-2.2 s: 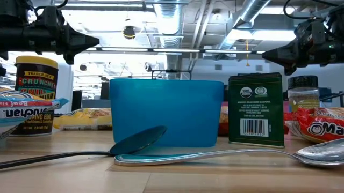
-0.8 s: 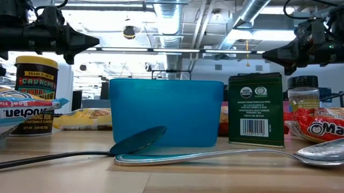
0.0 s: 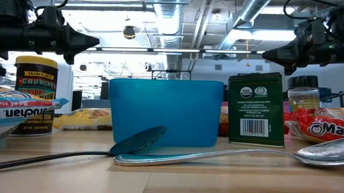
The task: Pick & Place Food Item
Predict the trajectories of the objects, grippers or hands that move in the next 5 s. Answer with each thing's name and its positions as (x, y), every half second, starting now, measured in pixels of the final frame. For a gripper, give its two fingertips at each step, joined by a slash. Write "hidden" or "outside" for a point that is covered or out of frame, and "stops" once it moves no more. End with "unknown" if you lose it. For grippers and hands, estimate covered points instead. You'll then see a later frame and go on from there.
robot's left gripper: (100, 42)/(100, 42) (100, 42)/(100, 42) (100, 42)/(100, 42) (100, 42)/(100, 42) (100, 42)/(100, 42) (100, 42)/(100, 42) (94, 17)/(94, 17) (90, 7)/(90, 7) (94, 8)/(94, 8) (94, 6)/(94, 6) (93, 5)/(93, 5)
robot's right gripper: (262, 57)/(262, 57) (262, 57)/(262, 57) (262, 57)/(262, 57) (262, 57)/(262, 57) (262, 57)/(262, 57) (262, 57)/(262, 57) (262, 57)/(262, 57) (267, 28)/(267, 28) (275, 17)/(275, 17) (274, 17)/(274, 17) (280, 8)/(280, 8)

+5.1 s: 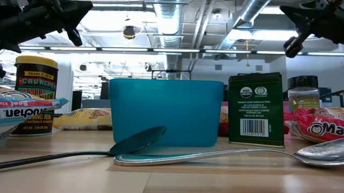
robot's right gripper: (281, 7)/(281, 7) outside (277, 21)/(277, 21) (266, 21)/(266, 21) (289, 46)/(289, 46) (334, 63)/(334, 63) outside (338, 72)/(338, 73) (332, 71)/(335, 79) (320, 69)/(323, 77) (303, 68)/(308, 77)

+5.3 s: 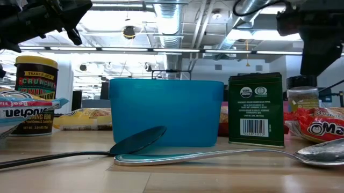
spice jar with black lid: (303, 106) hidden hidden hidden hidden hidden hidden hidden hidden hidden (288, 76)
robot's right gripper: (303, 78)/(306, 84) (302, 81)/(304, 87) (303, 87)/(321, 94) (297, 109)/(317, 111) (289, 111)/(312, 114) (281, 109)/(301, 113) (285, 133)/(304, 133) (289, 130)/(304, 131) (295, 130)/(307, 131) (298, 120)/(310, 122) (275, 81)/(286, 90)

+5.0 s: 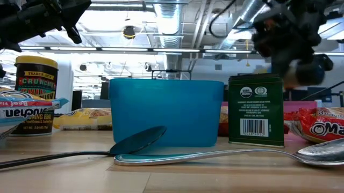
spice jar with black lid: (288, 76) (242, 45) (197, 20) (178, 20) (173, 23) (171, 32) (170, 34) (169, 32) (169, 26) (168, 22) (166, 22)
robot's left gripper: (92, 2)/(92, 1) (96, 8)/(96, 7) (108, 21)/(108, 21) (113, 26)/(113, 25) (133, 29)/(130, 21) (151, 35)/(153, 33) (154, 36)/(157, 34) (151, 37)/(156, 27) (154, 43)/(154, 25) (160, 44)/(162, 27) (164, 41)/(165, 23)
robot's right gripper: (275, 81)/(286, 90) (220, 36)/(226, 50) (186, 19)/(191, 30) (168, 17)/(173, 27) (166, 17)/(169, 29) (165, 24)/(167, 37) (163, 26)/(165, 40) (161, 23)/(163, 36) (161, 14)/(163, 26) stops

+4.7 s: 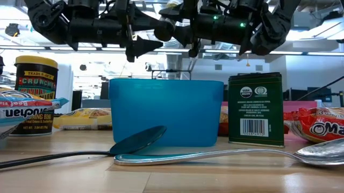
spice jar with black lid: (168, 21) (164, 22) (161, 23) (161, 25) (160, 25) (160, 26) (160, 26) (160, 26) (161, 28) (161, 29) (156, 22)
robot's left gripper: (163, 43)/(165, 26) (164, 43)/(166, 24) (170, 45)/(171, 26) (170, 47)/(171, 30) (170, 45)/(171, 33) (170, 45)/(171, 33) (170, 45)/(171, 33) (170, 45)/(171, 34) (170, 47)/(171, 36) (169, 50)/(170, 39) (163, 43)/(163, 31)
robot's right gripper: (160, 14)/(162, 27) (159, 14)/(162, 27) (152, 17)/(156, 29) (151, 19)/(155, 31) (151, 19)/(155, 32) (151, 20)/(155, 32) (151, 20)/(155, 32) (151, 20)/(155, 35) (152, 20)/(158, 35) (170, 11)/(175, 26) (193, 21)/(199, 30)

